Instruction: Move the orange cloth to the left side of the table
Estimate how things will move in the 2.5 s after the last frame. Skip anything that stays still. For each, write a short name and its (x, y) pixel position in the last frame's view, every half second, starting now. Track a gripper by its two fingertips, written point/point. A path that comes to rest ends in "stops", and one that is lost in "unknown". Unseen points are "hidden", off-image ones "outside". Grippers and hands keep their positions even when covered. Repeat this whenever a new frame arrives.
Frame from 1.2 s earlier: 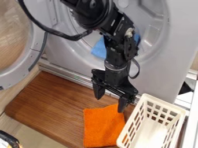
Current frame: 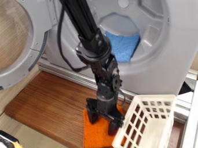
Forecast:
orange cloth: (105, 127) (104, 128) (94, 127) (73, 115) (57, 107) (57, 107)
white plastic basket: (146, 127) (149, 127) (163, 130) stops
black robot gripper: (92, 123)/(111, 135) (90, 125)/(109, 136) (80, 125)/(99, 133) (60, 115)/(78, 121) (43, 106)/(62, 109) (43, 102)/(62, 106)

